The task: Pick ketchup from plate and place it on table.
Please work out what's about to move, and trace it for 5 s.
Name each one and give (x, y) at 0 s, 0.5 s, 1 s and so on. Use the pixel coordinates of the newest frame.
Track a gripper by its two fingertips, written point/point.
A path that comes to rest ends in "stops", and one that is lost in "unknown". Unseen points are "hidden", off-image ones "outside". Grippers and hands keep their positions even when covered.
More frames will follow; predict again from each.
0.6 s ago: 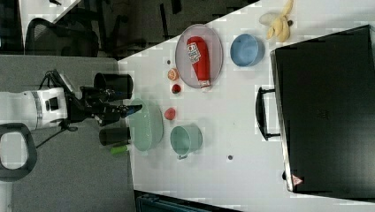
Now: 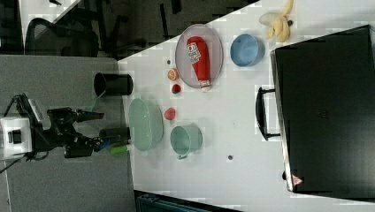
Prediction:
red ketchup bottle: (199, 62) (199, 62) (199, 62) (199, 62) (199, 62) (200, 61) (199, 60) (184, 57) (176, 67) (190, 86) (203, 106)
black robot gripper: (104, 115)/(110, 142) (137, 103)/(145, 120) (171, 90)/(181, 98) (187, 78)/(197, 81) (198, 67)/(207, 67) (203, 67)/(210, 67) (206, 67)/(211, 68) (188, 66)/(193, 66) (179, 76)/(184, 77) (191, 95)/(197, 97) (203, 114)/(210, 117)

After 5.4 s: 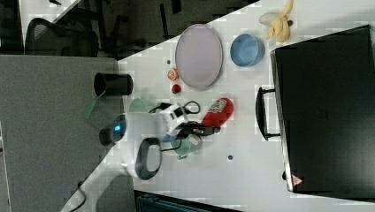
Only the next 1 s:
red ketchup bottle: (214, 119) (221, 124) (229, 129)
black robot gripper: (214, 126)/(220, 129) (197, 121)/(209, 127) (180, 116)/(198, 125)

